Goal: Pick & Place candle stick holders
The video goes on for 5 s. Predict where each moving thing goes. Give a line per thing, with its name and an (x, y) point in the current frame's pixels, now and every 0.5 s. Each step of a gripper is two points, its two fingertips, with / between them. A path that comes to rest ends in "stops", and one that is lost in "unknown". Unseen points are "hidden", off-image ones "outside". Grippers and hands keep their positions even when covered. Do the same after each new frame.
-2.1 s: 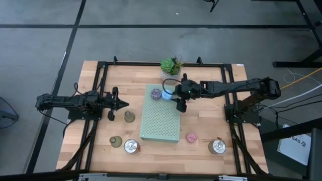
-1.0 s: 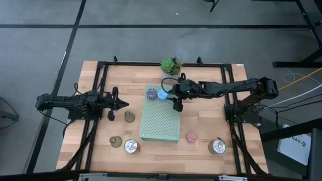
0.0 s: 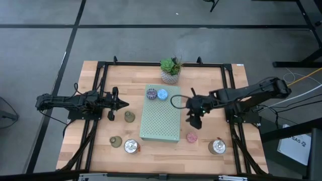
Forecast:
robot's right gripper: (186, 121)/(187, 115) (193, 134)/(193, 128) (193, 136)/(193, 130) (193, 141)/(191, 135) (189, 140)/(188, 133) (194, 141)/(193, 133) (193, 140)/(192, 128) (192, 141)/(192, 128) (192, 142)/(191, 128) (190, 142)/(190, 129) (191, 140)/(190, 131)

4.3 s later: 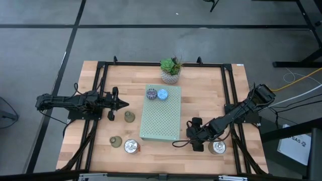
pink patterned candle tin: hidden hidden hidden (193, 129) (192, 119) (187, 106) (180, 99) (177, 98) (174, 97) stops
robot's right gripper: (190, 142)/(190, 129) (191, 141)/(191, 130) (191, 140)/(191, 130) (191, 135)/(192, 125) (188, 124)/(190, 114) (183, 112)/(185, 103) (178, 104)/(178, 94) (174, 102)/(174, 92) (173, 102)/(172, 92) (173, 102)/(173, 90) (177, 102)/(178, 90)

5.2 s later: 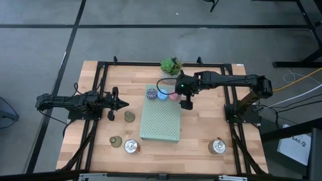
robot's right gripper: (180, 104)/(181, 91) (185, 111)/(188, 99) (186, 122)/(190, 109) (188, 135)/(194, 123) (195, 149)/(199, 136) (195, 150)/(199, 137) (198, 146)/(205, 135) (200, 146)/(208, 135) (206, 153)/(211, 140) (213, 158)/(219, 145) (216, 155)/(224, 143)

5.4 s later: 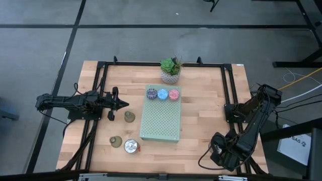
robot's right gripper: (215, 153)/(223, 142) (213, 152)/(220, 141) (211, 151)/(220, 141) (208, 143)/(220, 138) (202, 146)/(213, 141) (201, 151)/(211, 146) (207, 149)/(220, 148) (215, 148)/(229, 145) (213, 147)/(226, 143) (211, 147)/(222, 141) (210, 149)/(220, 141)

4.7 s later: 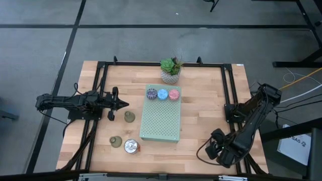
gray jar with silver lid: (217, 147) hidden hidden hidden hidden hidden (197, 121) (189, 115) (181, 111) (174, 111) (172, 113)
robot's right gripper: (210, 148)/(221, 141) (209, 149)/(220, 141) (209, 149)/(219, 143) (207, 145)/(217, 140) (204, 140)/(214, 135) (201, 132)/(211, 127) (194, 125)/(204, 117) (187, 118)/(195, 108) (181, 115)/(186, 102) (174, 115)/(177, 103) (172, 119)/(174, 106)

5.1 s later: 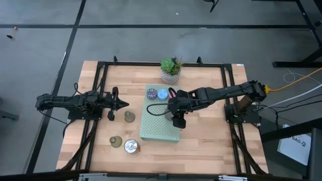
robot's right gripper: (172, 119)/(174, 106) (173, 119)/(174, 106) (173, 120)/(174, 106) (173, 119)/(173, 105) (173, 118)/(174, 104) (176, 118)/(178, 104) (182, 121)/(185, 106) (185, 127)/(191, 114) (183, 136)/(189, 124) (181, 138)/(185, 124) (186, 149)/(187, 135)

